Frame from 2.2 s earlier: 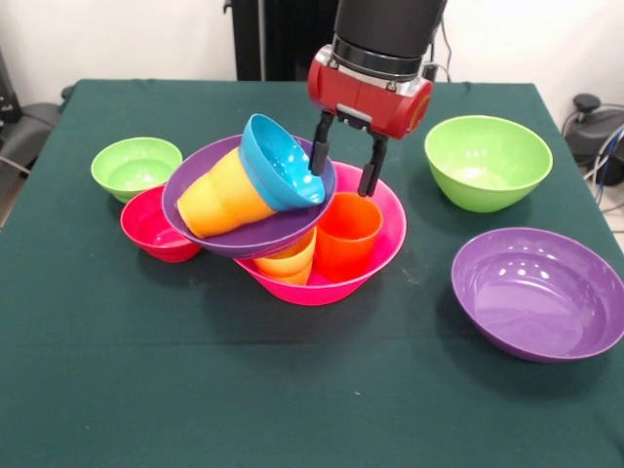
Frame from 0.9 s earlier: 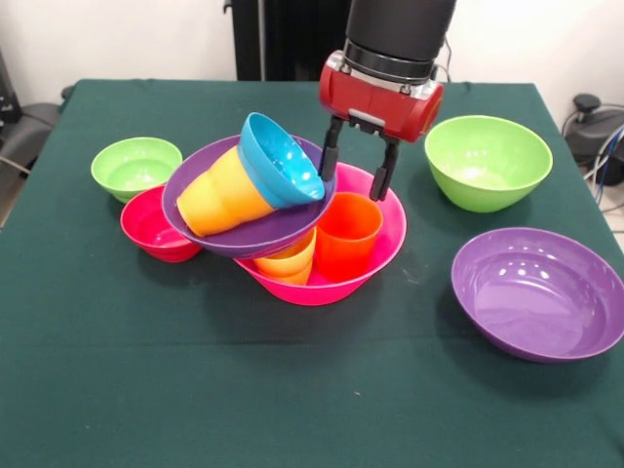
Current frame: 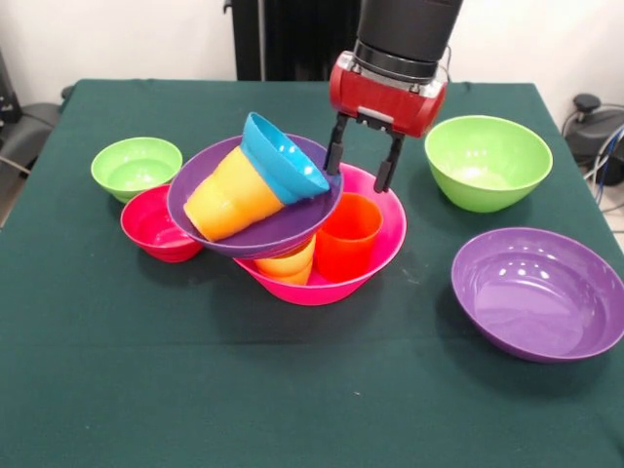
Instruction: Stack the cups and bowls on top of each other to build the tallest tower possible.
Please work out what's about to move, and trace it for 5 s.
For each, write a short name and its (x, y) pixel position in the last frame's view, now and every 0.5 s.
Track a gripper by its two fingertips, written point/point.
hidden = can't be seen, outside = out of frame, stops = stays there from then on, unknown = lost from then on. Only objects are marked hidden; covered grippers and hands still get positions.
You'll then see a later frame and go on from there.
small purple bowl: (255, 196) (255, 196) (255, 196) (255, 196) (255, 196) (255, 193) (255, 177) (257, 156) (260, 151) (263, 124) (266, 94)
blue bowl: (282, 161) (282, 161) (282, 161) (283, 162) (283, 161) (283, 159) (281, 145) (278, 123) (283, 113) (288, 82) (289, 50)
yellow-orange cup: (235, 195) (235, 195) (235, 195) (236, 195) (235, 195) (233, 190) (233, 166) (240, 138) (246, 130) (251, 102) (249, 73)
gripper: (375, 199)/(337, 185) (370, 194)/(333, 180) (369, 190)/(333, 175) (366, 185)/(330, 170) (359, 186)/(323, 171) (349, 187)/(315, 173) (320, 173)/(320, 173) (321, 171)/(321, 171) (320, 163)/(320, 163) (317, 122)/(317, 122) (322, 107)/(322, 107)

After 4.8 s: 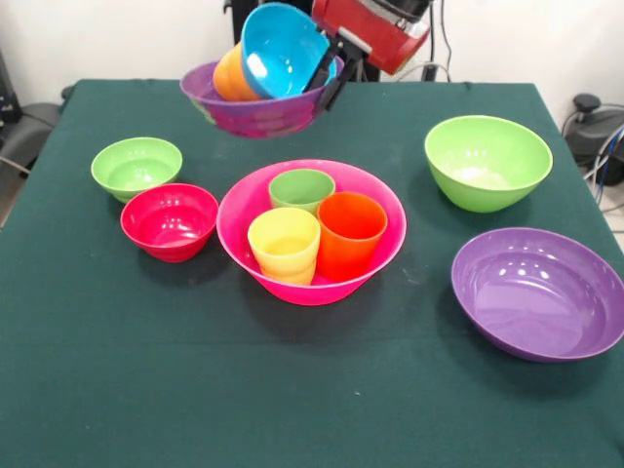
small purple bowl: (262, 96) (271, 93) (276, 92) (277, 126) (280, 153) (293, 160) (304, 165) (307, 164) stops
blue bowl: (287, 53) (293, 46) (298, 44) (300, 83) (304, 116) (319, 128) (330, 134) (331, 140) (333, 142) stops
yellow-orange cup: (248, 74) (251, 70) (254, 69) (258, 104) (264, 133) (279, 141) (290, 146) stops
gripper: (316, 111)/(316, 111) (330, 109)/(330, 109) (336, 105)/(336, 105) (334, 148)/(334, 148) (336, 180)/(336, 180) (348, 190)/(348, 190) (362, 195)/(362, 195) (363, 200)/(363, 200) (370, 200)/(370, 200) (372, 208)/(367, 204) (383, 223)/(351, 199)

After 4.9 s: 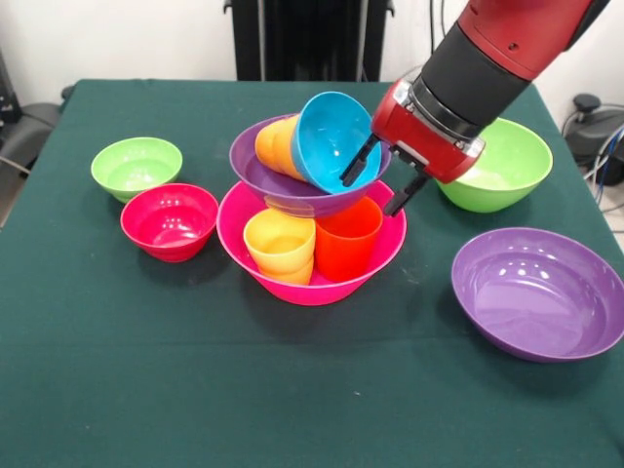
small purple bowl: (310, 165) (310, 165) (310, 165) (310, 165) (310, 165) (310, 165) (310, 165) (310, 165) (310, 165) (312, 165) (328, 164)
blue bowl: (335, 143) (334, 143) (334, 143) (334, 143) (334, 143) (334, 143) (334, 143) (334, 143) (334, 143) (337, 144) (354, 141)
gripper: (383, 222)/(351, 199) (383, 224)/(351, 200) (382, 220)/(349, 196) (403, 197)/(367, 171) (416, 145)/(376, 118) (372, 109)/(334, 84) (340, 109)/(305, 87) (347, 119)/(312, 98) (344, 119)/(308, 98) (339, 134)/(308, 117) (308, 134)/(308, 134)

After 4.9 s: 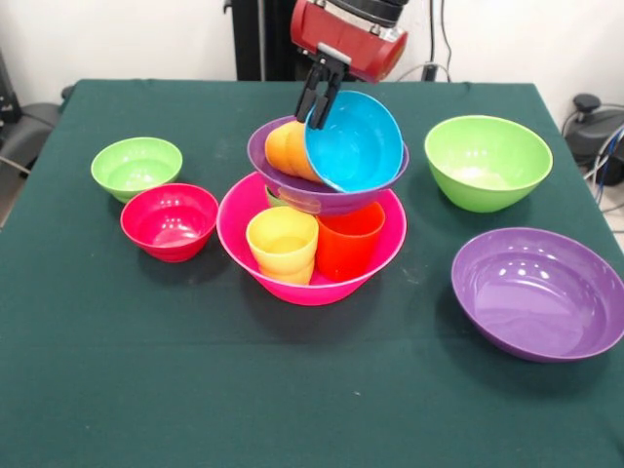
blue bowl: (354, 141) (356, 141) (358, 142) (364, 135) (359, 134) (329, 140) (308, 141) (285, 140) (286, 141) (269, 144) (195, 151)
yellow-orange cup: (304, 151) (305, 151) (307, 151) (312, 148) (326, 149) (333, 154) (353, 153) stops
gripper: (308, 134)/(308, 134) (310, 134)/(310, 134) (312, 134)/(312, 134) (323, 126)/(323, 126) (327, 123)/(327, 123) (289, 125)/(289, 125) (273, 121)/(273, 121) (247, 115)/(247, 115) (254, 121)/(254, 121) (246, 113)/(246, 113) (109, 137)/(109, 137)

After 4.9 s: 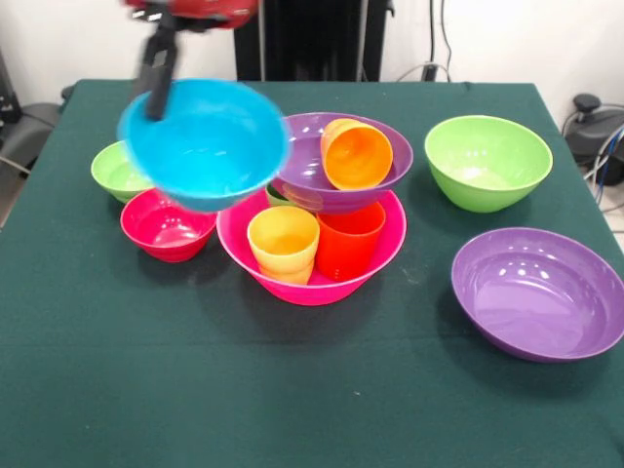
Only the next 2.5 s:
blue bowl: (204, 144) (112, 210) (214, 252) (252, 273) (217, 304) (194, 357)
gripper: (125, 130)/(125, 130) (56, 200)/(56, 200) (190, 255)/(190, 255) (194, 274)/(194, 274) (127, 283)/(127, 283) (129, 294)/(119, 293)

